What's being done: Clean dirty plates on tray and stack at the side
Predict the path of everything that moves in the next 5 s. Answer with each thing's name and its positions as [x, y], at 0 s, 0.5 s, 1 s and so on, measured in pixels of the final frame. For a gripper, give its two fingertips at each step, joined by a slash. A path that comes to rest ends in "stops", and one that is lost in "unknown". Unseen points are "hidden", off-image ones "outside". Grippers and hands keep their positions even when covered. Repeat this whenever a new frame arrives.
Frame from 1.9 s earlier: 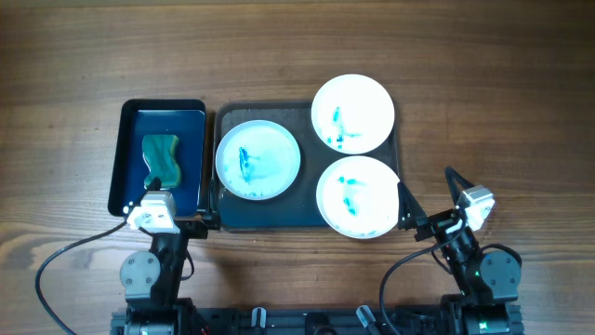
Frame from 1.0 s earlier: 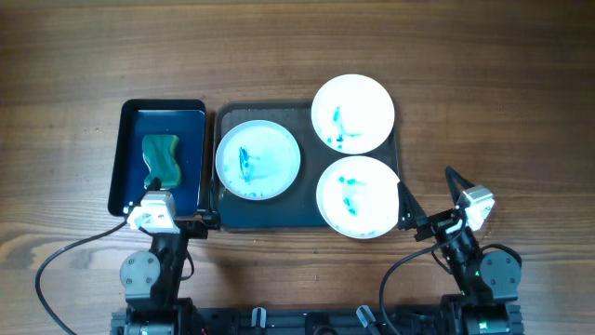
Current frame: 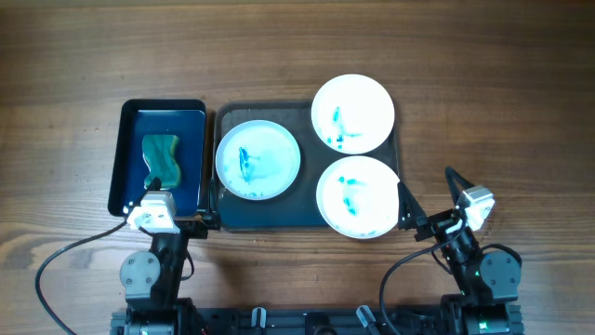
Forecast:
green sponge: [162, 161] [162, 161] [162, 161] [162, 161] [162, 161] [162, 162] [163, 164] [173, 150] [230, 163] [256, 159] [270, 151]
robot's left gripper: [159, 179]/[207, 179] [159, 179]/[207, 179] [143, 175]/[195, 171] [184, 151]/[227, 144] [140, 170]/[183, 147] [145, 166]/[177, 152] [156, 157]/[166, 153] [166, 157]/[166, 157] [240, 154]/[240, 154] [265, 152]/[265, 152] [272, 148]/[272, 148]
robot's right gripper: [401, 182]/[445, 168] [401, 182]/[445, 168] [402, 168]/[448, 152] [382, 121]/[418, 117] [295, 156]/[314, 156] [298, 157]/[298, 157] [297, 157]/[297, 157] [295, 156]/[296, 156] [302, 157]/[302, 157] stops

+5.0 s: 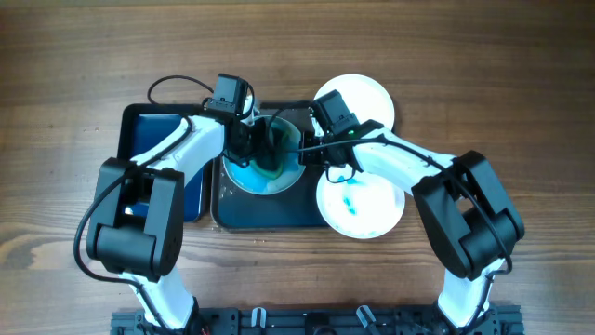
green sponge: [270, 151] [265, 161] [257, 162] [260, 161] [250, 156] [200, 124] [169, 130] [169, 130] [186, 132] [202, 134] [205, 134]
pale blue plate: [264, 154] [261, 161] [260, 160] [260, 161] [262, 161] [268, 162] [266, 112] [263, 158] [349, 153] [435, 149] [446, 148]
robot's left gripper: [272, 148]/[272, 148] [267, 158]/[267, 158] [257, 158]/[257, 158] [264, 159]/[264, 159] [261, 160]/[261, 160] [196, 109]/[196, 109] [163, 116]/[163, 116] [163, 116]/[163, 116] [168, 117]/[168, 117] [200, 117]/[200, 117] [202, 118]/[202, 118]
robot's right gripper: [304, 156]/[305, 156] [302, 158]/[302, 158] [301, 159]/[301, 159] [301, 159]/[301, 159] [301, 159]/[301, 159] [308, 159]/[308, 159] [300, 114]/[300, 114] [291, 145]/[292, 145] [465, 122]/[465, 122] [477, 168]/[487, 177] [455, 175]/[470, 184]

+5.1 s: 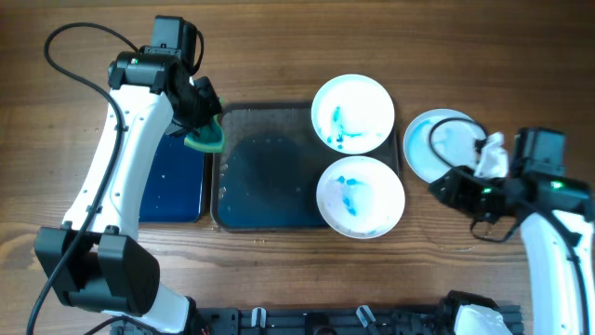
green sponge: [205, 134] [205, 134] [205, 134] [205, 134] [237, 147] [265, 171] [273, 168] [273, 172] [249, 170] [223, 152] [212, 146]
white plate: [360, 197] [360, 197] [324, 195] [271, 169] [271, 170] [274, 168] [273, 168] [273, 169] [277, 168] [287, 165] [293, 166]
robot's left gripper: [202, 118]/[202, 118] [202, 117]/[203, 117] [202, 117]/[203, 117] [203, 117]/[203, 117] [239, 133]/[239, 133] [286, 163]/[286, 163] [249, 164]/[249, 164] [253, 156]/[253, 156] [284, 159]/[284, 159] [209, 133]/[209, 133] [208, 129]/[208, 129]
robot's right gripper: [433, 188]/[447, 196] [400, 205]/[406, 207] [368, 196]/[369, 196] [313, 174]/[315, 175] [313, 168]/[314, 168] [315, 167]/[315, 167] [311, 168]/[311, 168] [314, 166]/[314, 166] [314, 168]/[314, 168] [311, 170]/[311, 170] [341, 160]/[342, 159]

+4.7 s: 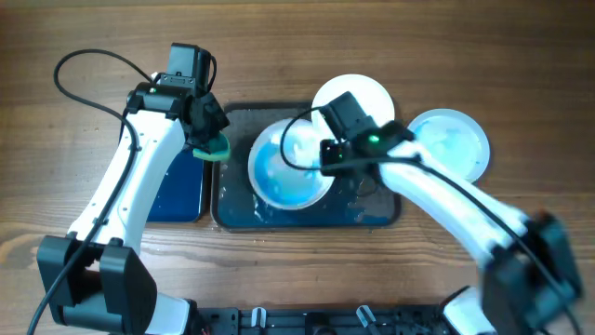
green sponge: [212, 145] [213, 146] [214, 147] [214, 147] [214, 148] [214, 148] [214, 148] [217, 148] [240, 152] [267, 153] [274, 147]
white plate: [291, 164] [294, 168] [297, 172] [343, 166] [417, 153] [446, 148] stops
white plate: [352, 114] [352, 114] [352, 114] [352, 114] [352, 114] [351, 114] [340, 121] [296, 147] [282, 151] [282, 146] [283, 144]
robot's left gripper: [205, 128]/[205, 128] [209, 129]/[209, 129] [209, 129]/[209, 129] [208, 133]/[209, 132] [208, 132]/[209, 132] [209, 131]/[209, 131] [209, 131]/[209, 131] [210, 132]/[210, 132] [236, 137]/[236, 137] [265, 148]/[265, 148] [275, 144]/[275, 144]
robot's right gripper: [335, 164]/[335, 164] [329, 147]/[329, 147] [319, 137]/[319, 137] [365, 141]/[365, 141] [495, 169]/[497, 171] [381, 95]/[411, 97] [385, 104]/[387, 104] [326, 161]/[327, 161] [318, 145]/[318, 145] [321, 150]/[321, 150] [323, 149]/[323, 149]

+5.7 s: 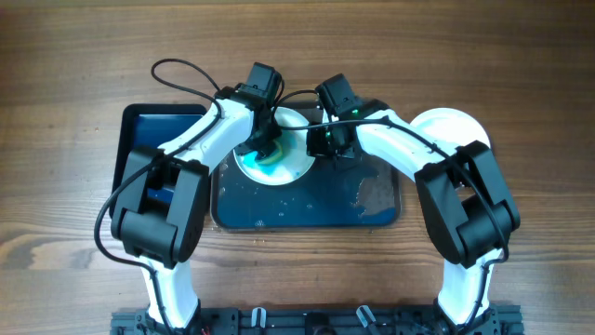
green sponge: [267, 149] [269, 150] [260, 142] [252, 134] [252, 134] [252, 134] [234, 137] [164, 153] [163, 162] [163, 167] [163, 167]
white plate: [274, 146] [289, 143] [313, 126] [337, 110] [337, 107] [456, 115] [447, 146] stops
robot's left gripper: [257, 141]/[257, 141] [258, 137]/[258, 137] [233, 126]/[233, 126] [251, 124]/[251, 124] [251, 124]/[251, 124] [251, 122]/[251, 122] [247, 125]/[247, 125] [158, 150]/[160, 148] [136, 139]/[179, 115] [135, 132]/[180, 108] [136, 132]/[181, 108]
robot's right gripper: [316, 151]/[317, 151] [320, 151]/[320, 151] [335, 150]/[335, 150] [376, 118]/[376, 118] [373, 117]/[373, 117] [503, 137]/[503, 137] [469, 156]/[491, 172] [431, 110]/[465, 121] [441, 123]/[491, 128] [463, 174]/[527, 168] [419, 166]/[477, 139]

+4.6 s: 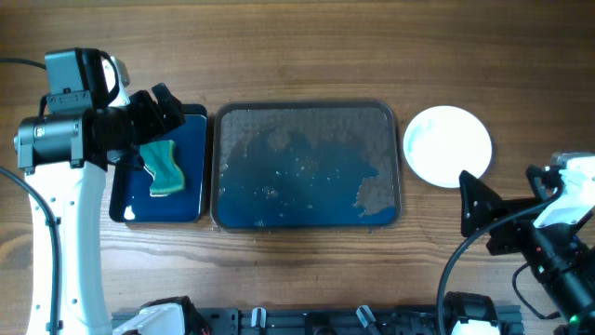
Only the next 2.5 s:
robot's left gripper: [135, 132]/[180, 108] [136, 132]/[181, 108] [136, 132]/[181, 108] [131, 119]/[177, 96] [153, 170]/[197, 165] [149, 182]/[193, 174]
robot's right gripper: [463, 174]/[527, 169] [403, 179]/[457, 151] [397, 186]/[444, 167] stops

